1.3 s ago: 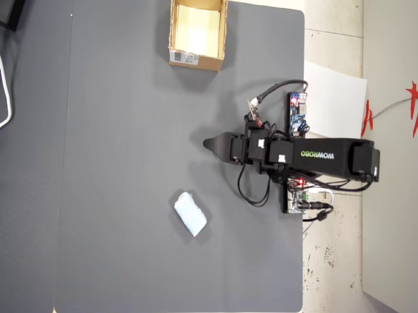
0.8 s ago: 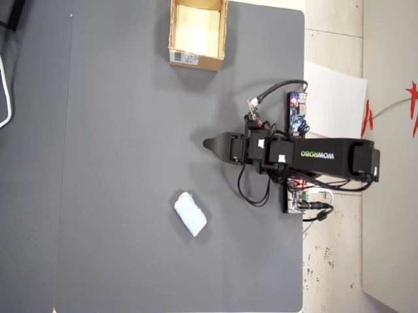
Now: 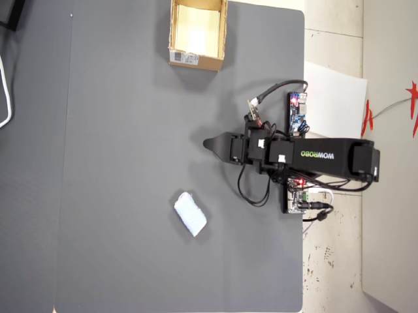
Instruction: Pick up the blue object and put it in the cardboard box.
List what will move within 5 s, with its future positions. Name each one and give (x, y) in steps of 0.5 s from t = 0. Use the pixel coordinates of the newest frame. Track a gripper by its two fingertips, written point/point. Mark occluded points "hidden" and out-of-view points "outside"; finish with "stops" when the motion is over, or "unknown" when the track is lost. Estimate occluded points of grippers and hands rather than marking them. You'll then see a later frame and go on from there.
light blue thread spool: (190, 214) (190, 214) (190, 214) (190, 214) (190, 214) (190, 214) (190, 214) (190, 214) (189, 213) (188, 211) (191, 171)
black robot gripper: (203, 143)/(207, 144) (203, 143)/(207, 144) (203, 143)/(207, 144) (203, 152)/(207, 152) (203, 164)/(207, 162) (207, 187)/(212, 175) (208, 212)/(215, 188) (196, 223)/(204, 198) (182, 224)/(194, 205) (180, 220)/(193, 207) (180, 171)/(194, 171)

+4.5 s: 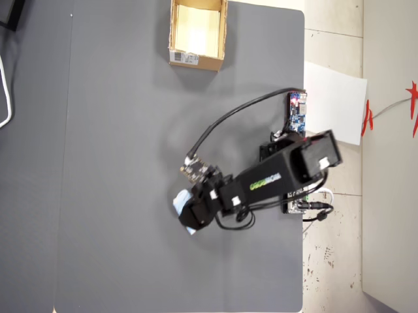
light blue thread spool: (188, 211) (191, 171) (199, 128) (199, 76) (199, 34) (194, 28) (191, 24) stops
black robot gripper: (180, 220)/(193, 207) (180, 171)/(194, 171) (193, 120)/(203, 129) (198, 62)/(203, 83) (200, 17)/(201, 47) (191, 26)/(196, 51) (184, 48)/(190, 66) (182, 112)/(188, 115) (190, 127)/(195, 129) (197, 142)/(201, 143) (202, 154)/(206, 155)

